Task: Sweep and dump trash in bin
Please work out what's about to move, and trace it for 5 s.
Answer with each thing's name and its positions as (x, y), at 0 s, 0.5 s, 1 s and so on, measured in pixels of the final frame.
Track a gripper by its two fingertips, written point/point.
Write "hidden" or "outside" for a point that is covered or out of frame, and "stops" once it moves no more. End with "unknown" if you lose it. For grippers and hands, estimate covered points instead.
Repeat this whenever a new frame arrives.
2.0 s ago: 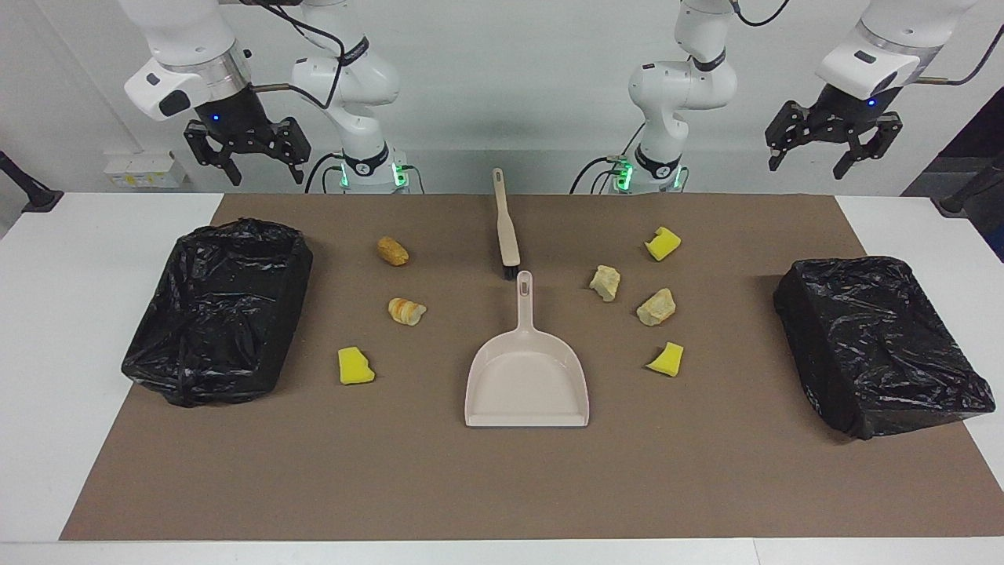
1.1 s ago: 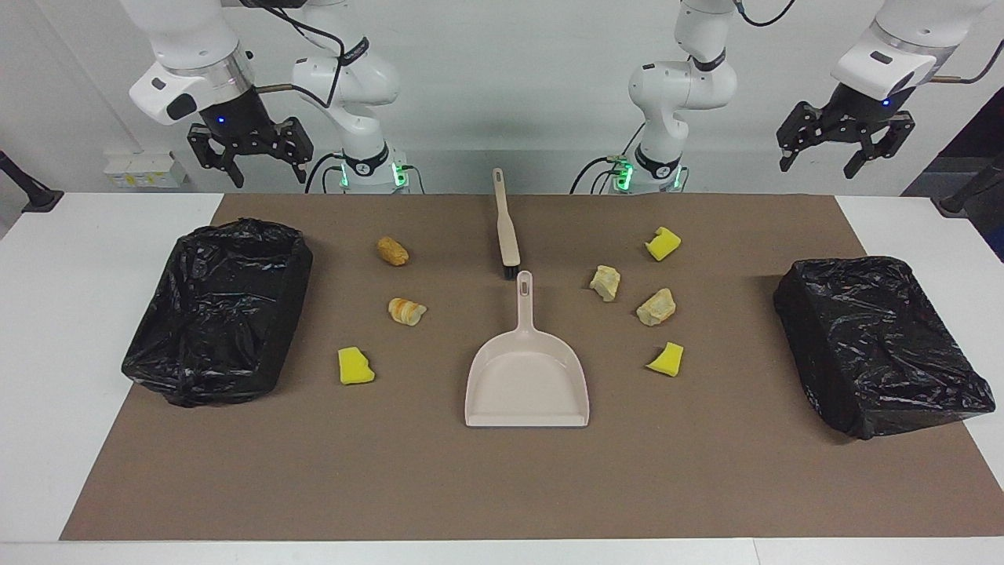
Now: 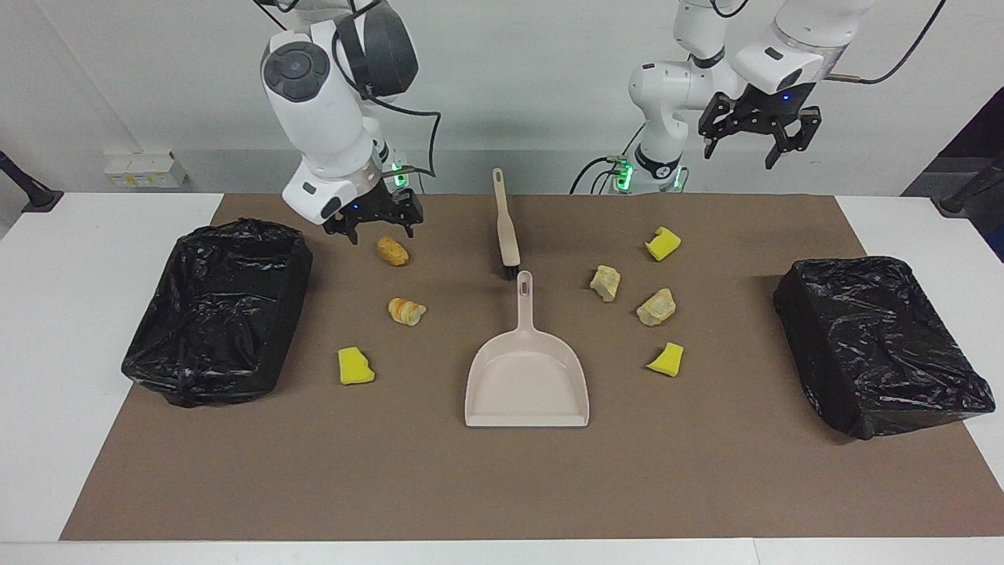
beige dustpan: (527, 372) (527, 372) (527, 372) (528, 372) (532, 374) (521, 378) (478, 374) (433, 355) (427, 325) (442, 307) (457, 303)
beige hand brush: (507, 231) (507, 231) hidden hidden hidden hidden (507, 231) (507, 231) (507, 231) (504, 229) (537, 241)
robot's left gripper: (710, 154)/(766, 163) (710, 153)/(765, 163) (725, 154)/(779, 162) (707, 161)/(761, 171) (661, 168)/(711, 180) (622, 174)/(669, 187) (550, 180)/(592, 190) (496, 192)/(533, 196) (484, 200)/(519, 204) (497, 203)/(509, 205) (521, 203)/(531, 204)
robot's right gripper: (361, 241)/(411, 235) (430, 265)/(478, 261) (491, 287)/(536, 284) (508, 299)/(542, 297) (516, 299)/(539, 297) (504, 311)/(519, 310) (434, 315)/(450, 309) (357, 305)/(368, 293) (349, 296)/(355, 282) (366, 284)/(370, 270) (375, 293)/(378, 279)

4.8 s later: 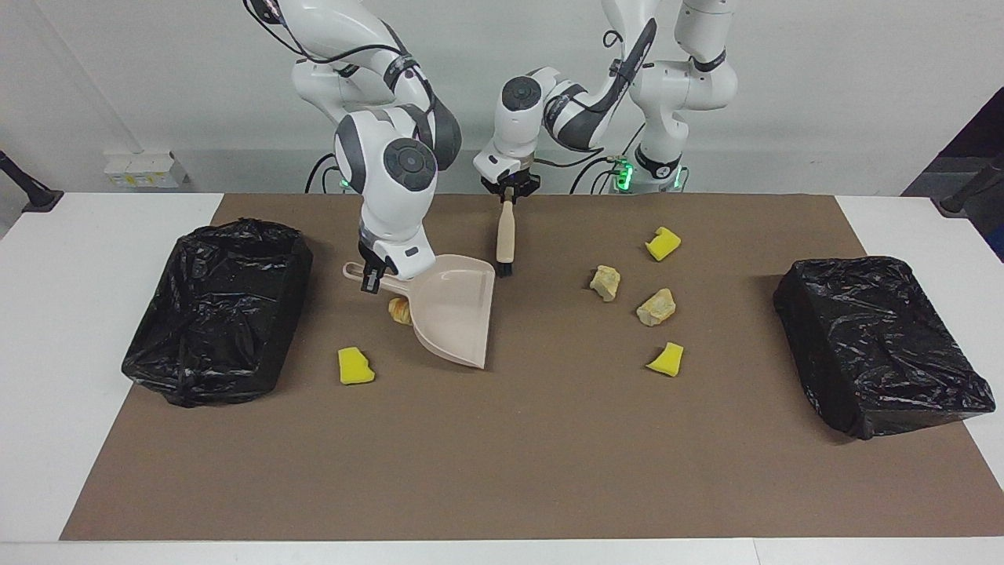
beige dustpan: (447, 304) (469, 302) (492, 298) (511, 293) stops
beige hand brush: (507, 229) (578, 258) (647, 287) (703, 324) (719, 355) (693, 335) (666, 309) (688, 289) (725, 262) (719, 242) (689, 244)
yellow sponge piece: (667, 359) (667, 359) (667, 359) (667, 359) (666, 358) (655, 344) (626, 329) (613, 326) stops
robot's left gripper: (504, 200)/(513, 201) (570, 223)/(582, 225) (661, 249)/(673, 254) (730, 302)/(742, 310) (752, 334)/(762, 344) (723, 314)/(731, 323) (672, 288)/(682, 295) (702, 243)/(714, 247) (719, 223)/(731, 221) (691, 213)/(700, 208) (654, 219)/(662, 213)
robot's right gripper: (370, 289)/(373, 275) (385, 299)/(388, 285) (423, 295)/(423, 282) (441, 292)/(441, 280) stops

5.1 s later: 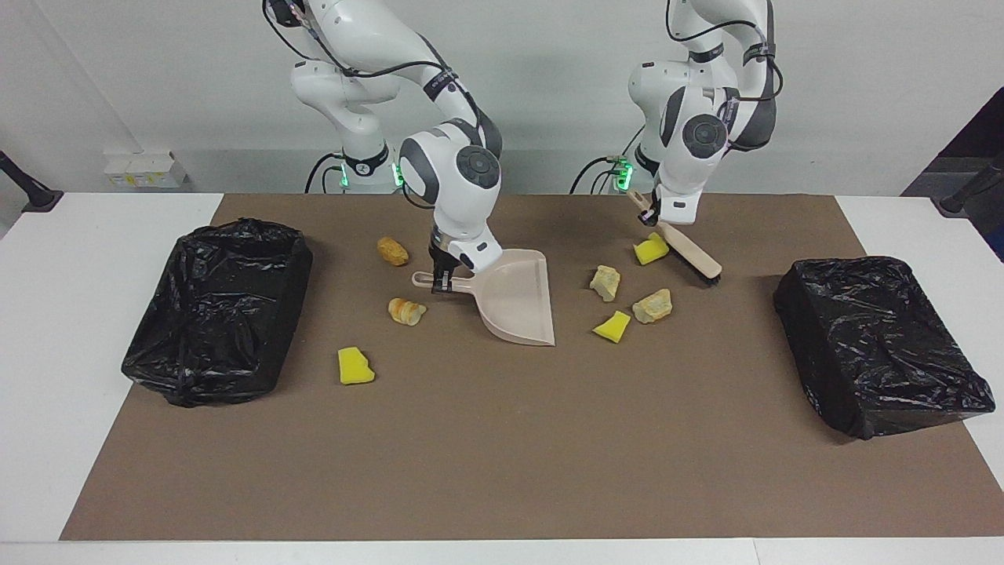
beige hand brush: (684, 245) (673, 263) (666, 271) (665, 249) (651, 263) (604, 263) (552, 261) (561, 273) (619, 303) (662, 335) (630, 335)
yellow sponge piece: (651, 248) (645, 257) (641, 264) (641, 265) (632, 272) (584, 271) (531, 269) (517, 270) stops
yellow sponge piece: (613, 326) (613, 326) (613, 326) (612, 327) (605, 332) (598, 337) (591, 343) (590, 344) (590, 344) (590, 344) (581, 344)
pale bread chunk: (606, 282) (606, 282) (606, 282) (606, 282) (606, 282) (567, 287) (523, 292) (511, 295) stops
pale bread chunk: (653, 306) (650, 309) (648, 311) (647, 312) (641, 321) (629, 327) (616, 333) (613, 334) (613, 334) (613, 334) (597, 328)
robot's left gripper: (652, 224)/(660, 218) (645, 253)/(653, 247) (637, 248)/(646, 242) (642, 217)/(651, 212) (635, 230)/(646, 228) (592, 239)/(602, 237) (538, 232)/(548, 232) (530, 227)/(540, 227) (605, 264)/(617, 265) (670, 304)/(682, 307) (644, 302)/(655, 307)

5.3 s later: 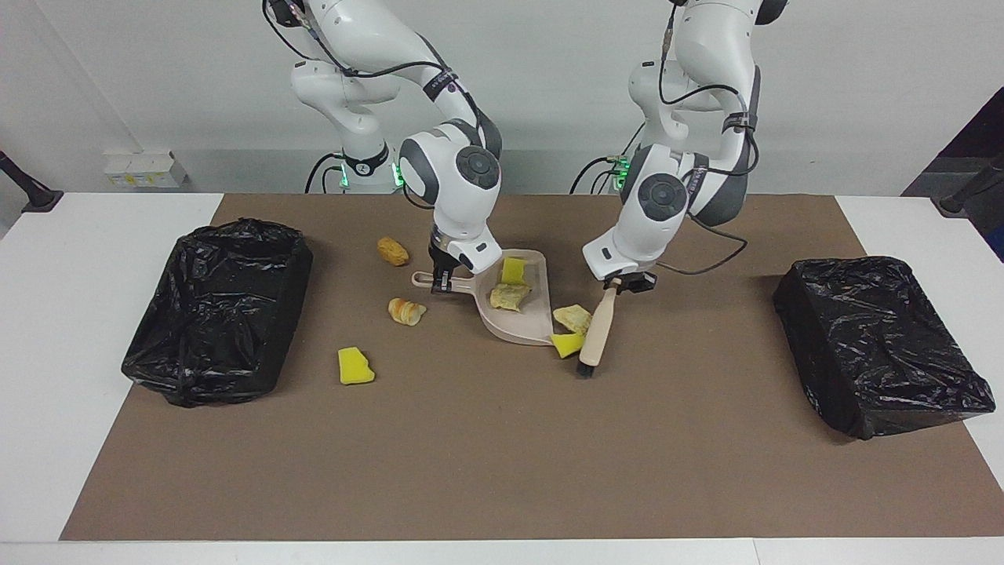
beige dustpan: (507, 293) (506, 294) (503, 296) (503, 304) (500, 305) (496, 300) (494, 298) (494, 298) (493, 303) (475, 307) (415, 304)
beige hand brush: (599, 323) (555, 282) (556, 282) (563, 282) (578, 286) (562, 284) (539, 268) (537, 253) (576, 242) (603, 233) (593, 225)
yellow sponge piece: (515, 272) (505, 272) (504, 274) (509, 282) (506, 283) (502, 278) (499, 275) (499, 274) (498, 279) (480, 281) (424, 276)
yellow sponge piece: (568, 344) (514, 320) (510, 322) (507, 332) (505, 333) (499, 328) (497, 324) (498, 325) (497, 330) (477, 336) (412, 336)
pale bread chunk: (508, 297) (495, 298) (493, 299) (498, 304) (496, 306) (491, 302) (485, 298) (485, 298) (484, 304) (464, 308) (402, 306)
pale bread chunk: (574, 320) (529, 291) (528, 294) (542, 317) (543, 319) (529, 311) (516, 299) (519, 301) (521, 308) (504, 310) (445, 307)
robot's left gripper: (606, 288)/(617, 292) (557, 245)/(568, 247) (553, 247)/(564, 248) (556, 246)/(567, 246) (565, 245)/(576, 245) (562, 261)/(573, 261) (524, 231)/(535, 232) (532, 216)/(543, 216) (547, 205)/(559, 204) (588, 196)/(600, 194) (582, 190)/(594, 188)
robot's right gripper: (436, 292)/(437, 280) (436, 292)/(437, 280) (432, 294)/(433, 281) (431, 298)/(433, 286) (428, 305)/(431, 292) (424, 296)/(425, 284) (423, 296)/(425, 283) (423, 296)/(425, 284) (421, 299)/(422, 287) (396, 318)/(397, 304) (330, 309)/(333, 294)

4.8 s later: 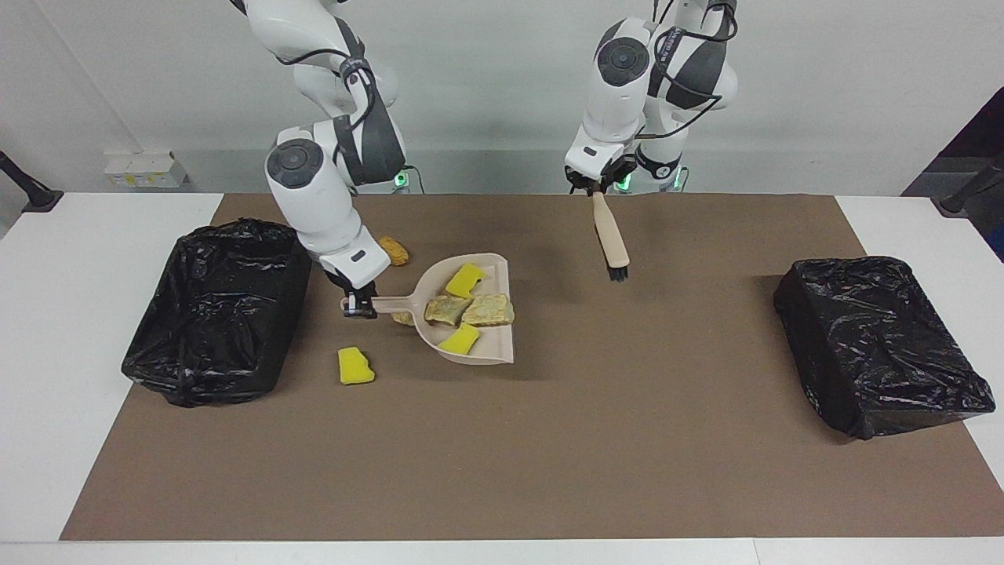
beige dustpan: (458, 308) (358, 298) (238, 294) (184, 281) (154, 254) (183, 260) (256, 301) (337, 332) (427, 358) (493, 371) (522, 374)
beige hand brush: (607, 229) (574, 220) (522, 206) (518, 213) (516, 213) (516, 213) (516, 213) (516, 213) (516, 213) (516, 213) hidden
yellow sponge piece: (464, 281) (370, 269) (258, 264) (220, 260) (253, 267) (253, 267) hidden (253, 267) stops
yellow sponge piece: (460, 339) (350, 333) (224, 325) (186, 317) (215, 326) stops
pale bread chunk: (445, 311) (344, 299) (224, 289) (189, 280) (229, 303) (223, 300) hidden (223, 300) stops
pale bread chunk: (488, 311) (387, 303) (265, 301) (236, 304) (262, 308) (264, 308) hidden (264, 308) stops
robot's left gripper: (589, 193)/(601, 191) (557, 188)/(568, 186) (507, 179)/(517, 178) (506, 188)/(516, 187) (499, 191)/(531, 191) (565, 219)/(607, 221) (696, 203)/(746, 209) (744, 195)/(801, 201) stops
robot's right gripper: (369, 316)/(371, 302) (259, 300)/(265, 285) (134, 278)/(143, 264) (69, 247)/(79, 232) (44, 216)/(52, 200) (75, 226)/(84, 212) (168, 248)/(182, 236) (275, 257)/(291, 249) (390, 277)/(406, 272) (476, 296)/(491, 294) (521, 301)/(536, 300)

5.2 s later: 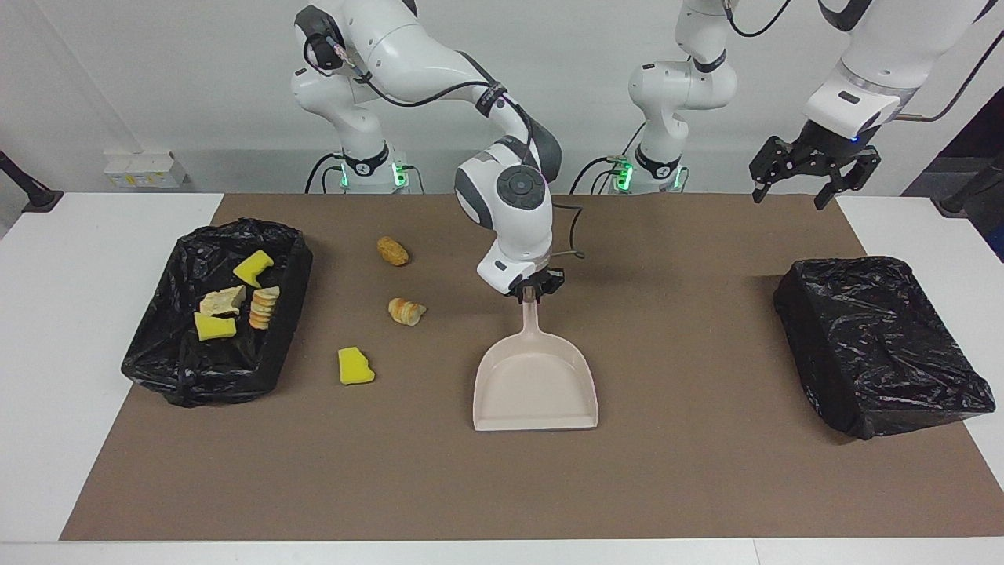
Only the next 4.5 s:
beige hand brush: hidden hidden (516, 213) (516, 213) (516, 213) (509, 213) (484, 212) (403, 247) (348, 282) (318, 302)
robot's left gripper: (760, 199)/(817, 204) (758, 198)/(815, 204) (756, 196)/(814, 202) (762, 185)/(821, 190) (717, 192)/(773, 201) (613, 227)/(663, 235) (540, 263)/(585, 270) (513, 290)/(555, 296) (514, 313)/(554, 316) (526, 318)/(541, 319)
robot's right gripper: (522, 301)/(536, 300) (498, 283)/(539, 282) (485, 218)/(526, 217) (490, 190)/(527, 186) (496, 189)/(525, 186) (506, 189)/(515, 189) (480, 183)/(490, 183) (408, 213)/(418, 215) (347, 244)/(359, 246) (311, 262)/(325, 263)

